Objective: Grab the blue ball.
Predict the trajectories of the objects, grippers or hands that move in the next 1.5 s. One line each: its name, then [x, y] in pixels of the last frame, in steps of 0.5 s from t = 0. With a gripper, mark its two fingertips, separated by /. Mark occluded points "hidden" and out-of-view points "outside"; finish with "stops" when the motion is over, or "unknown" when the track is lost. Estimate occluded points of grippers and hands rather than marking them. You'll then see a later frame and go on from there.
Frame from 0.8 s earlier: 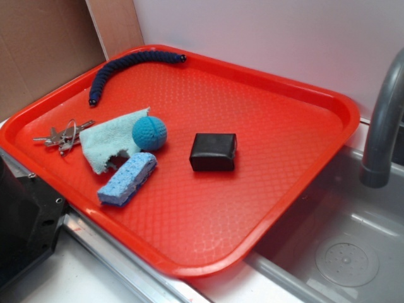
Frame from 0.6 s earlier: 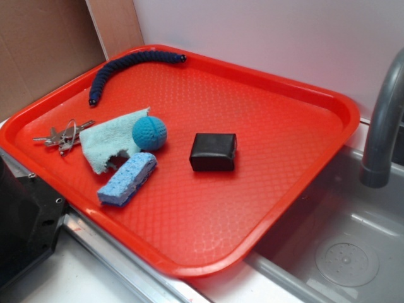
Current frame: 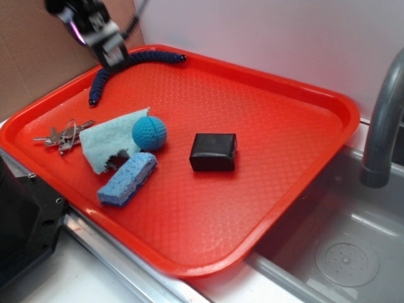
robot's right gripper: [92, 24]/[117, 40] [130, 87]/[151, 107] [145, 119]/[164, 140] [152, 131]/[165, 144]

